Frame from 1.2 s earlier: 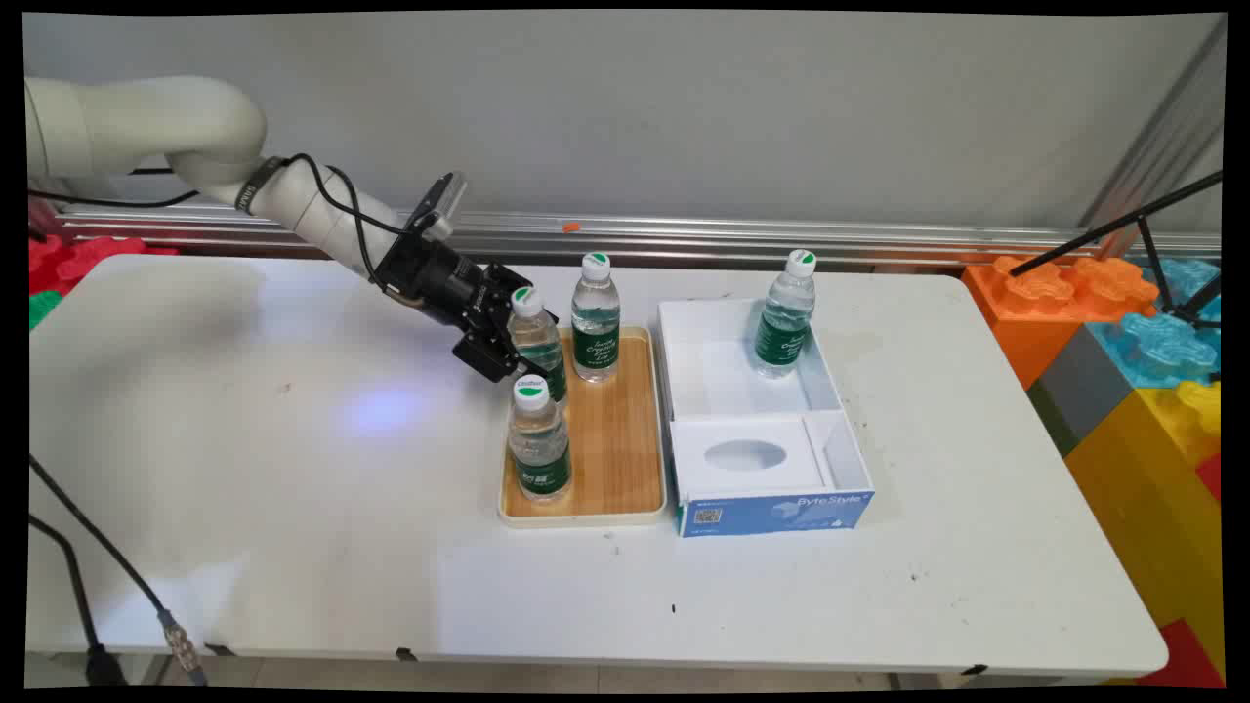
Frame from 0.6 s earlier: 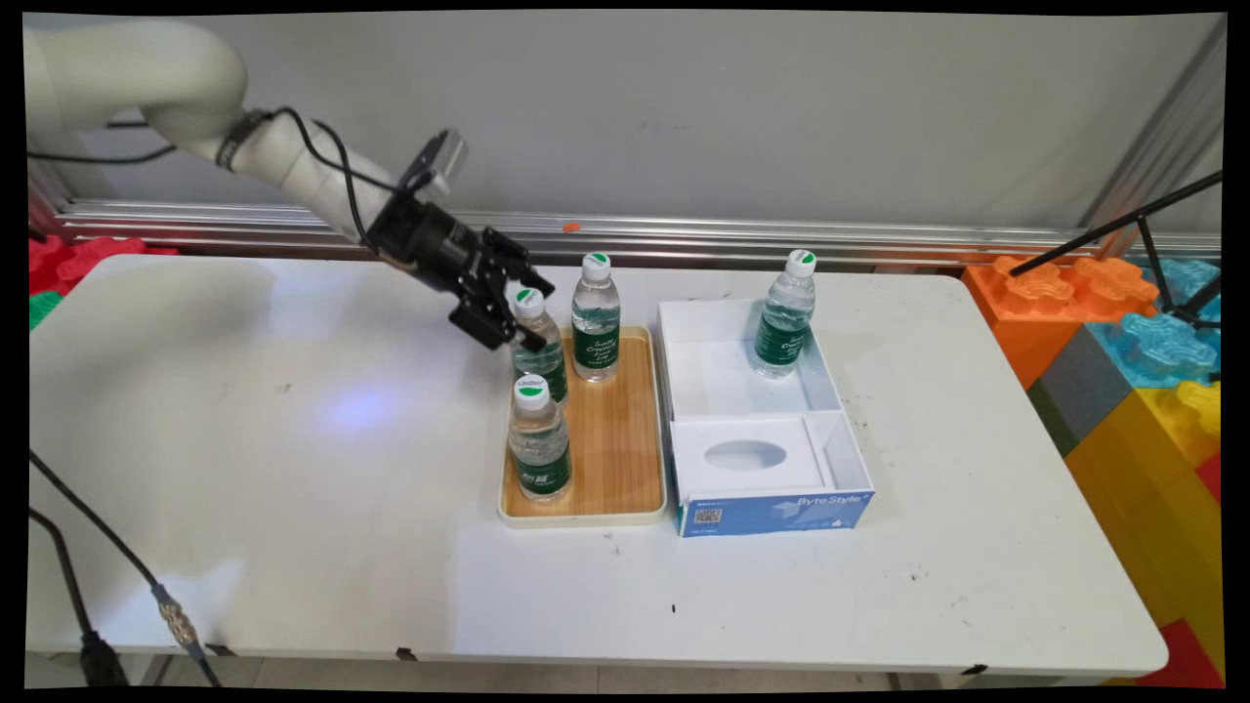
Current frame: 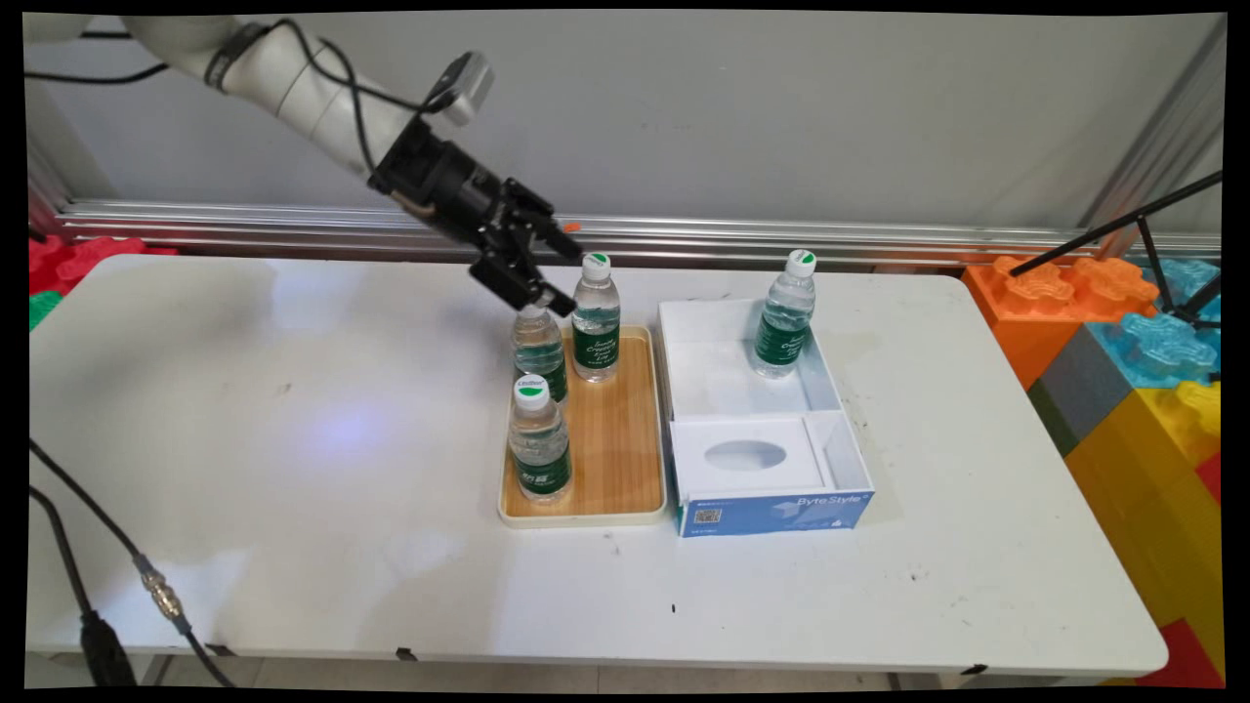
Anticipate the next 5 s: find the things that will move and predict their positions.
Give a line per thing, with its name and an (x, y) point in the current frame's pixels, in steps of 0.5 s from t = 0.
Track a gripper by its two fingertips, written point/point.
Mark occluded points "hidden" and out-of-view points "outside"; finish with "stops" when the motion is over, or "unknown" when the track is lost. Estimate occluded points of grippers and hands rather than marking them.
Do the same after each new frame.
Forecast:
water bottle with green label: (785, 316) (785, 316) (785, 316) (785, 316) (785, 316) (785, 316) (786, 316) (798, 299) (816, 263) (798, 222) (727, 234)
robot gripper: (568, 309)/(578, 254) (662, 301)/(648, 244) (721, 316)/(708, 268) (775, 332)/(766, 291) (798, 339)/(788, 298) (809, 332)/(796, 295) (816, 324)/(802, 292) (830, 305)/(818, 280) (854, 267)/(840, 241) (834, 226)/(820, 199) (756, 248)/(751, 216)

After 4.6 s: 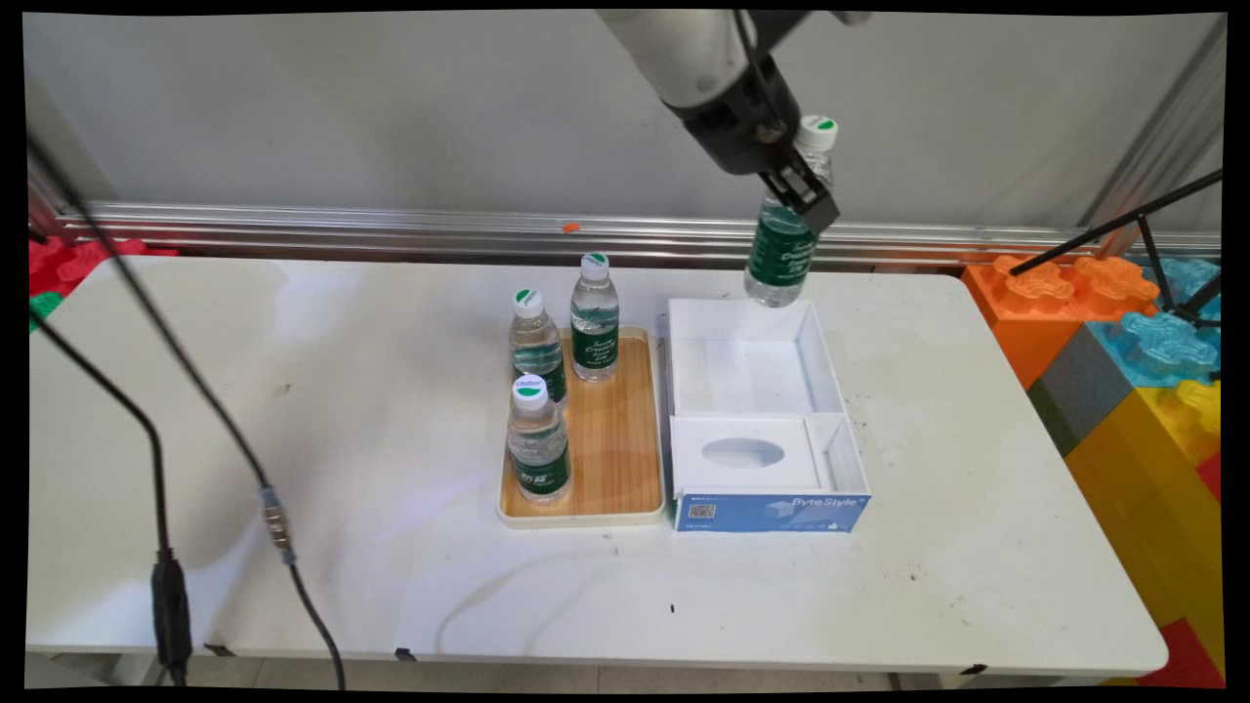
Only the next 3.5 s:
water bottle with green label: (793, 215) (711, 239) (646, 297) (621, 341) (622, 358) (627, 373) (635, 379) (637, 379)
robot gripper: (828, 219)/(814, 191) (738, 255)/(736, 222) (668, 318)/(668, 285) (639, 362)/(643, 329) (639, 377)/(644, 344) (644, 389)/(649, 357) (657, 399)/(659, 362) (662, 406)/(660, 359)

